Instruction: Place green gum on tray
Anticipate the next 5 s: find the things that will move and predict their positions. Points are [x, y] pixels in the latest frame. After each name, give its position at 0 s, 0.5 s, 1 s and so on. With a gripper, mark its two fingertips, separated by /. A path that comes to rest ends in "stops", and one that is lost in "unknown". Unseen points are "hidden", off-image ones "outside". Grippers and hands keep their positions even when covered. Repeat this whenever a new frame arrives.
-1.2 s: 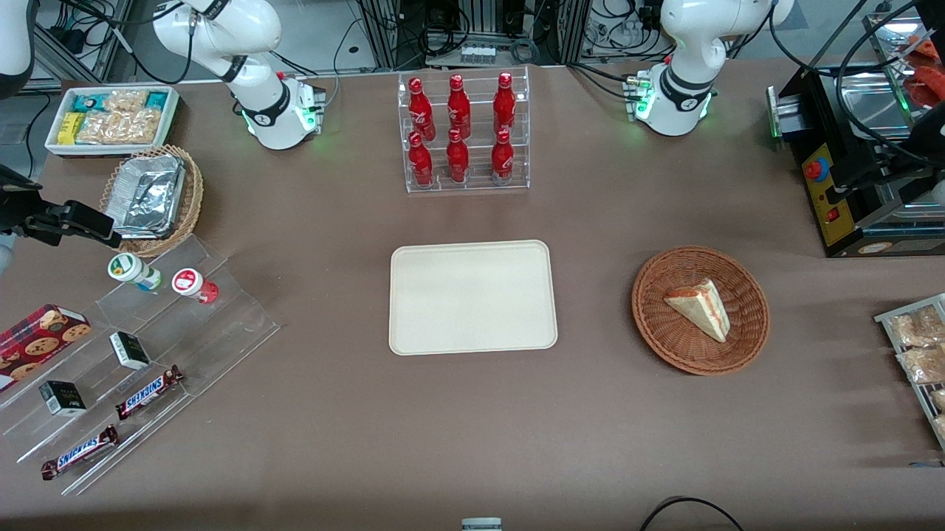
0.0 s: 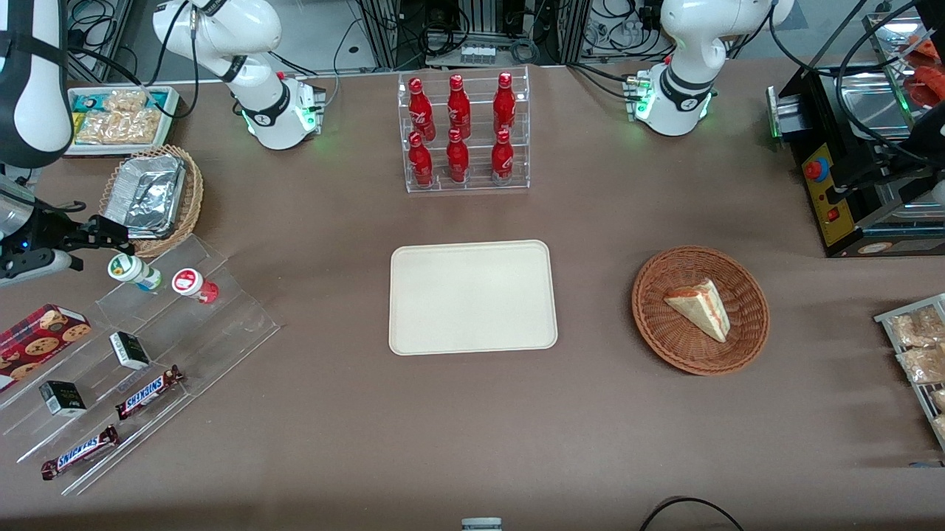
white and green gum bottle: [134, 271] [134, 271] [134, 271] [134, 271] [129, 271] [112, 266] [166, 260] [283, 259] [368, 267] hidden [470, 289]
gripper: [85, 266]/[132, 252] [89, 276]/[133, 253] [103, 276]/[145, 253] [107, 278]/[148, 255] [114, 277]/[140, 263] [85, 271]/[114, 254] [141, 264]/[172, 249] [267, 251]/[298, 242] [372, 271]/[402, 269] [434, 288]/[460, 289] [457, 287]/[481, 287]

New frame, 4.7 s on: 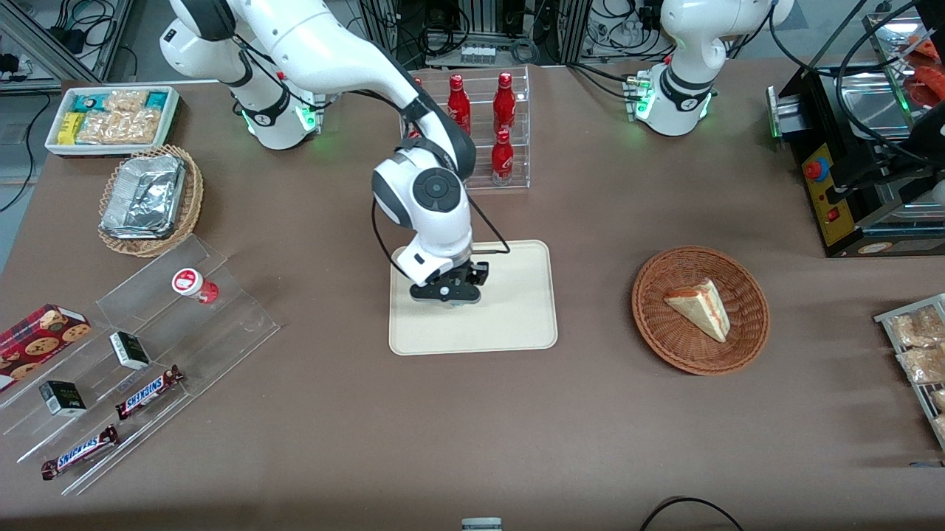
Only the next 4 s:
gripper: [445, 287]/[470, 288] [459, 286]/[484, 287] [458, 286]/[486, 287] [450, 286]/[489, 287] [379, 273]/[425, 278] [274, 254]/[323, 260] [146, 255]/[195, 260] [86, 258]/[137, 258] [67, 258]/[118, 258]

